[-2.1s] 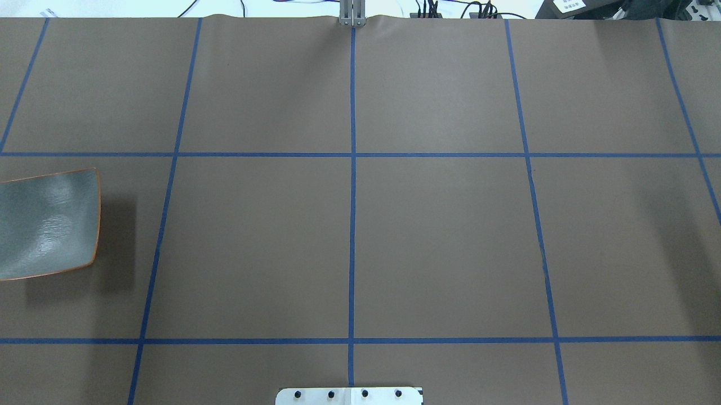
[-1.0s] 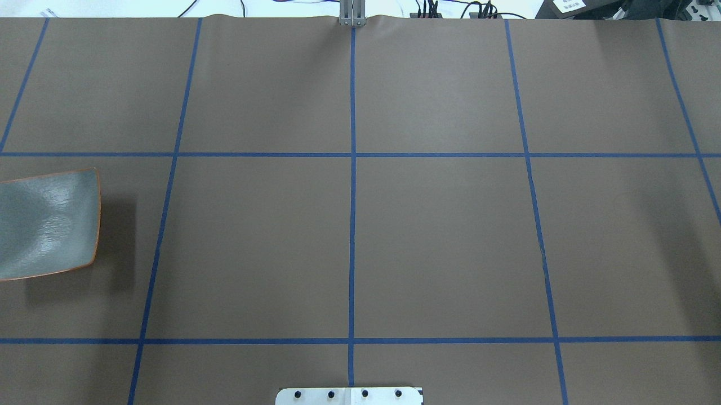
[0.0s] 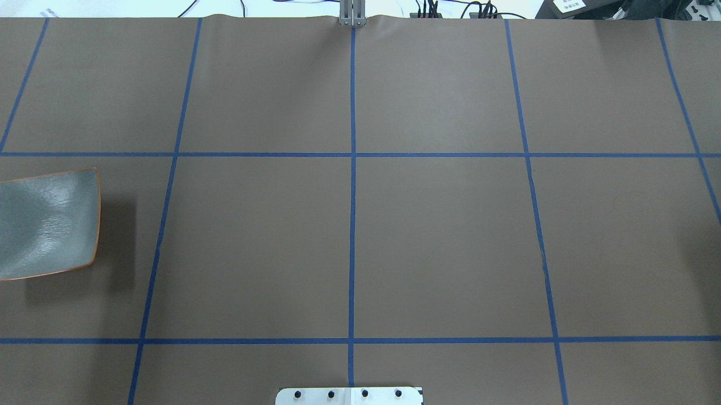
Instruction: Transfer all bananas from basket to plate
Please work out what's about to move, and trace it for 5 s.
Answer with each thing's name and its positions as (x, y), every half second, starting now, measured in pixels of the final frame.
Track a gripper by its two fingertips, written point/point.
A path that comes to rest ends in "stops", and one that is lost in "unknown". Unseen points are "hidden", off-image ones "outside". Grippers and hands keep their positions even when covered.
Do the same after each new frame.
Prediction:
robot's right gripper: outside outside outside outside outside outside outside outside outside outside (710, 111)/outside

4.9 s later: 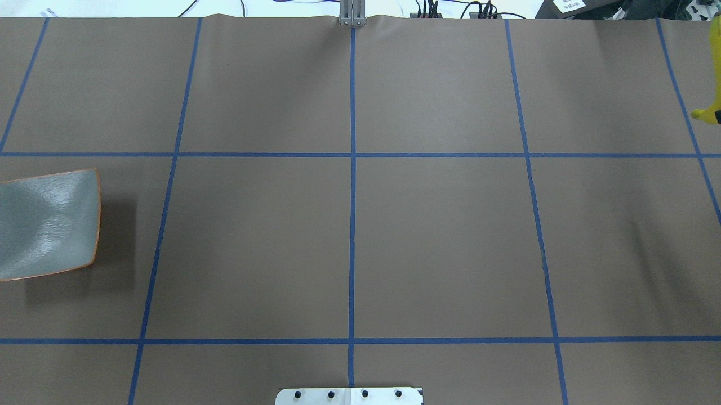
yellow banana: (720, 68) (670, 58) (620, 65) (563, 81) (496, 106) (430, 131) (393, 143) (379, 146) (368, 151) stops
robot's left gripper: outside outside/(3, 27) (96, 16)/(127, 10) (189, 38)/(225, 27) (254, 73)/(293, 59) (298, 88)/(340, 70) (329, 120)/(372, 103) (338, 124)/(380, 105) (345, 124)/(384, 107) stops
robot's right gripper: (717, 114)/outside (658, 104)/(675, 95) (606, 117)/(623, 110) (541, 131)/(562, 124) (465, 168)/(486, 161) (419, 191)/(440, 183) (393, 198)/(416, 189) (382, 200)/(405, 191) (374, 205)/(397, 196) stops

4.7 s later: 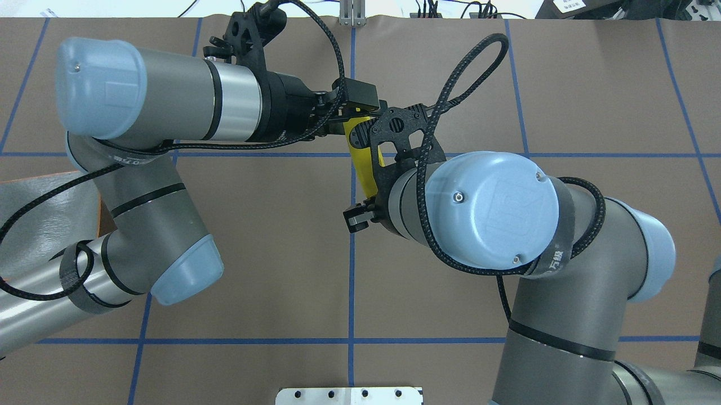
yellow banana: (364, 153) (364, 153) (364, 153) (365, 155) (359, 159) (336, 169) (277, 180) (175, 183) (73, 185) (20, 191) (10, 198)
robot's left gripper: (349, 126)/(384, 110) (354, 124)/(382, 112) (359, 122)/(379, 113) (359, 122)/(379, 113) (355, 123)/(374, 114) (328, 132)/(347, 123) (262, 146)/(279, 138) (150, 158)/(166, 154) (63, 166)/(80, 167) (13, 155)/(33, 159) (11, 170)/(31, 174)
robot's right gripper: (370, 205)/(393, 196) (370, 205)/(393, 196) (370, 205)/(394, 196) (364, 210)/(404, 195) (369, 202)/(425, 182) (441, 153)/(495, 135) (533, 110)/(581, 88) (646, 89)/(687, 62) outside outside outside

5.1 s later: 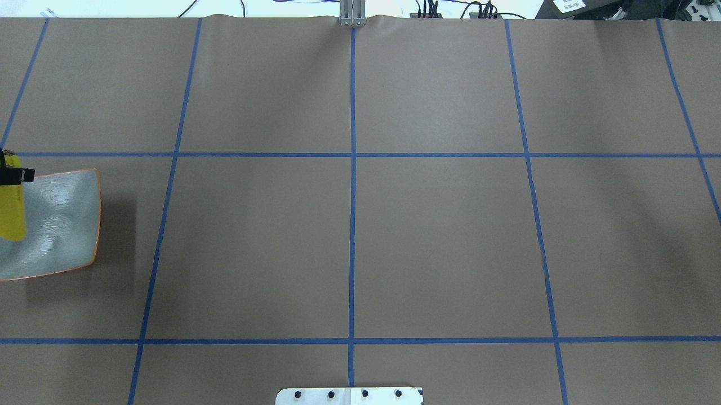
yellow banana: (8, 199) (35, 214) (53, 222) (51, 218) stops
robot's left gripper: (13, 172)/(33, 176) (22, 183)/(43, 188) (15, 181)/(42, 188) (23, 170)/(64, 184) (36, 163)/(76, 178) stops

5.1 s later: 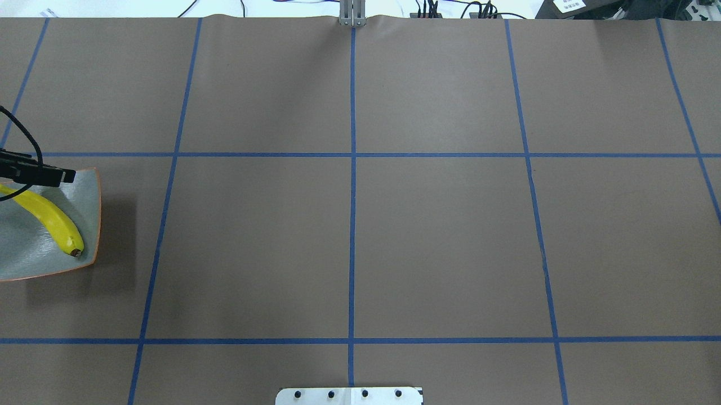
yellow banana: hidden hidden hidden hidden hidden hidden hidden hidden hidden (577, 85) (469, 105)
robot's left gripper: (32, 161)/(73, 176) (31, 162)/(72, 177) (31, 162)/(72, 177) (31, 162)/(72, 177) (31, 162)/(72, 177) (32, 162)/(73, 177) (43, 158)/(83, 172) (77, 136)/(116, 144) (151, 109)/(190, 109) (240, 114)/(279, 110) (278, 121)/(318, 119)
robot's right gripper: outside outside outside outside outside outside outside outside (636, 49)/(660, 50) (536, 58)/(561, 70) (459, 75)/(483, 92)

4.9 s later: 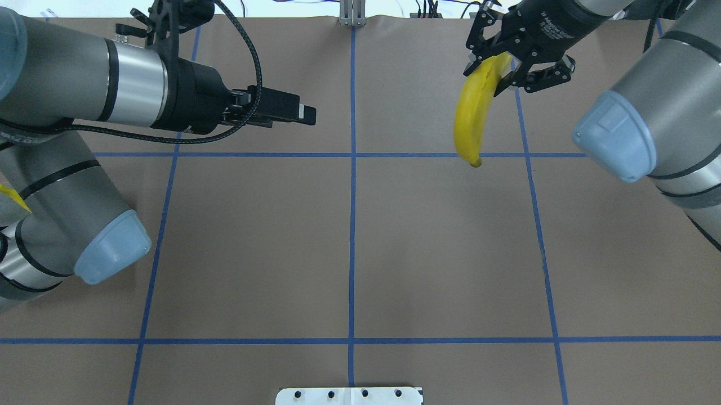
yellow banana: (475, 105) (419, 110) (380, 116) (368, 124) (363, 132) (362, 130) (342, 136) (320, 144) (259, 160) (176, 180) (97, 204)
robot's left gripper: (273, 119)/(312, 117) (313, 135)/(353, 136) (331, 142)/(370, 145) (338, 144)/(376, 147) (350, 146)/(376, 147) (356, 146)/(374, 148) (352, 148)/(370, 149) (311, 166)/(327, 168) (233, 198)/(247, 197) (156, 199)/(170, 187) (82, 219)/(95, 203)
robot's right gripper: (467, 73)/(491, 90) (412, 79)/(436, 99) (377, 79)/(401, 100) (365, 90)/(390, 111) (360, 97)/(385, 118) (350, 87)/(385, 115) (359, 59)/(414, 100) (430, 62)/(483, 90) (526, 71)/(578, 82) (630, 81)/(682, 79) outside

